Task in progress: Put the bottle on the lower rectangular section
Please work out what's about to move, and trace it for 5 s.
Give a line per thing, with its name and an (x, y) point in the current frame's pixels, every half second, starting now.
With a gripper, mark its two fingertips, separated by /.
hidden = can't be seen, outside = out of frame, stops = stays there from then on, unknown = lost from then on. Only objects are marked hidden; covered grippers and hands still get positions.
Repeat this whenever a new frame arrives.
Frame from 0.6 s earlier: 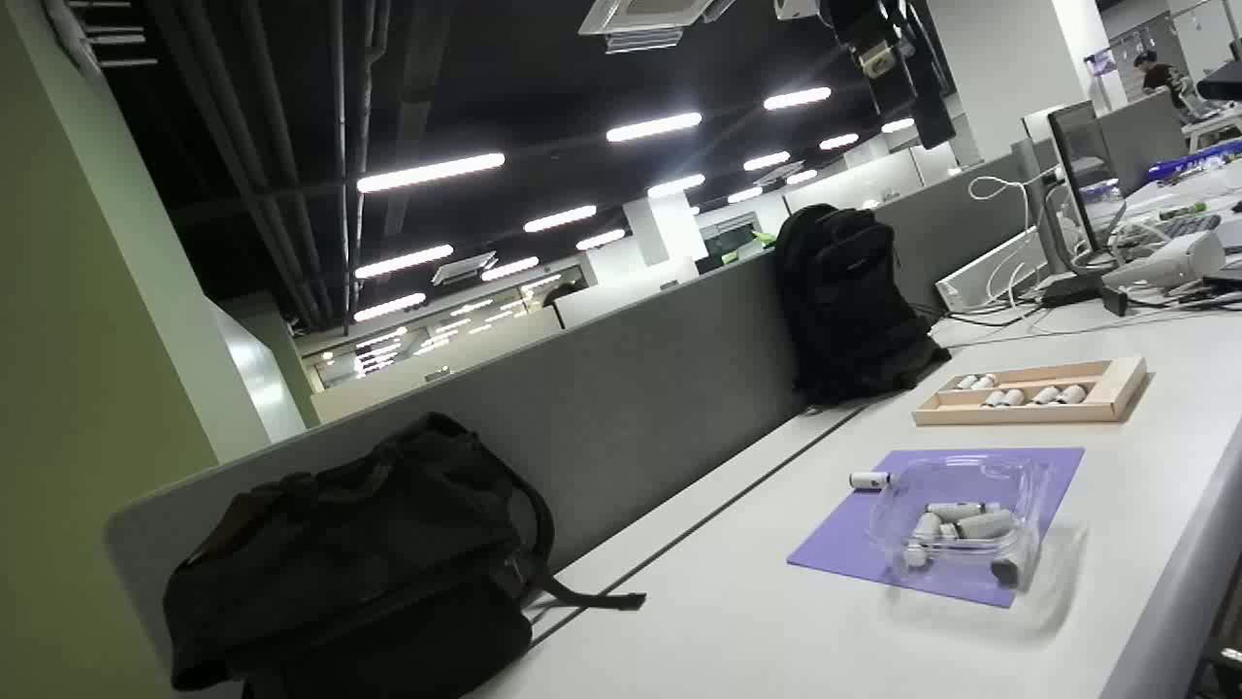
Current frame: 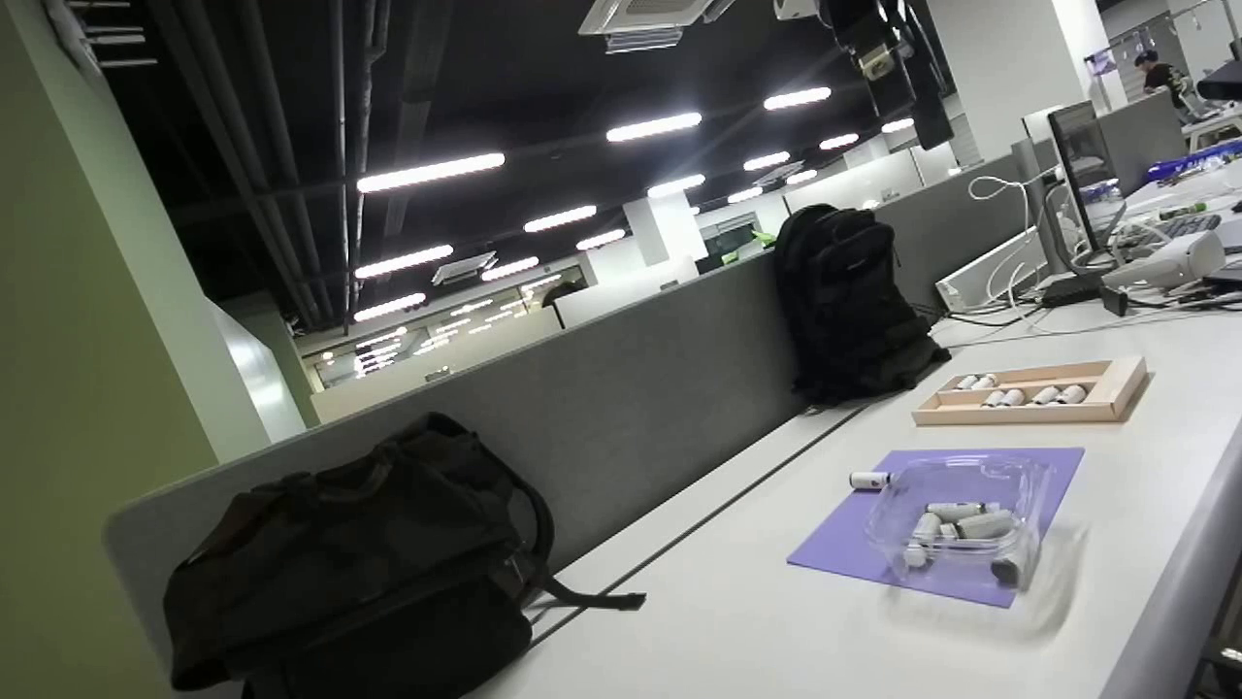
gripper: (937, 140)/(900, 107) (903, 200)/(882, 206) (890, 229)/(867, 242) (888, 230)/(865, 243) (855, 305)/(833, 323) (845, 404)/(828, 425) (876, 472)/(860, 493) (888, 470)/(879, 480) (891, 460)/(881, 472) (893, 460)/(874, 484) (867, 477)/(856, 492)

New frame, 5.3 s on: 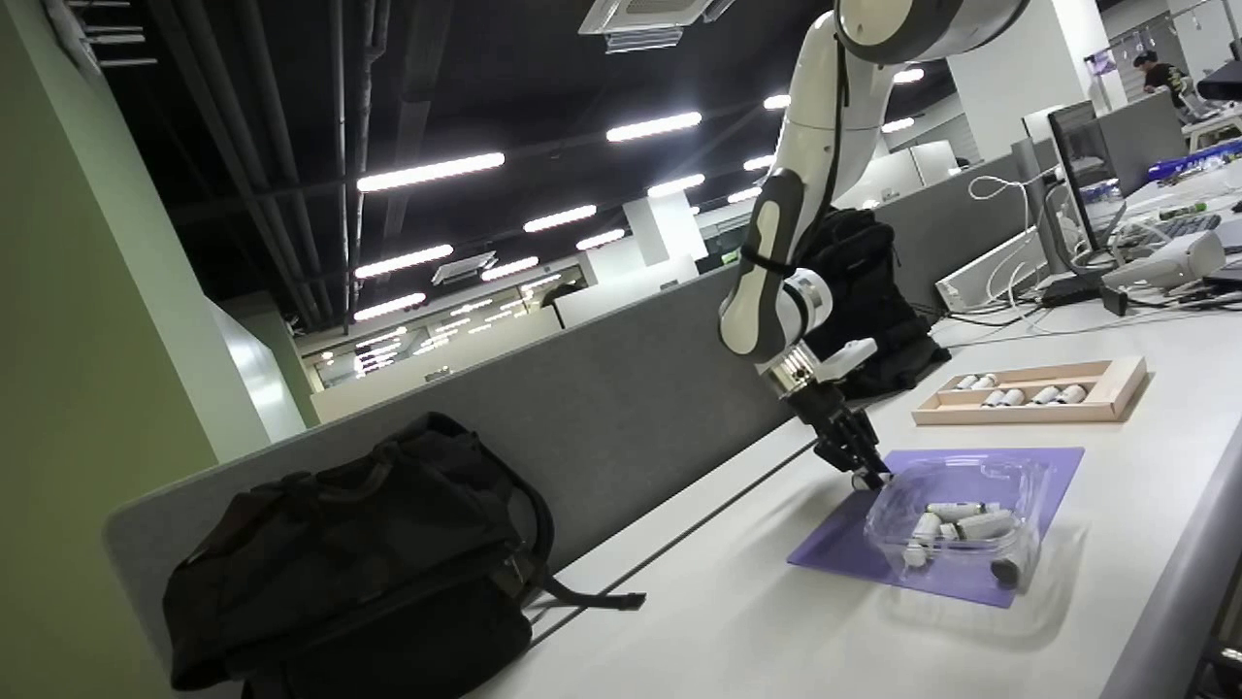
small white bottle with dark band: (871, 480) (871, 426) (880, 377) (883, 368) (889, 371) (899, 375) (909, 378) (911, 388) (924, 393) (934, 395) (944, 395)
gripper: (888, 479)/(881, 486) (886, 434)/(876, 443) (888, 366)/(875, 374) (889, 367)/(876, 375) (921, 360)/(906, 365) (943, 355)/(927, 355) (919, 377)/(904, 375) (918, 392)/(904, 390) (934, 394)/(919, 392) (949, 396)/(934, 394) (961, 396)/(946, 395)

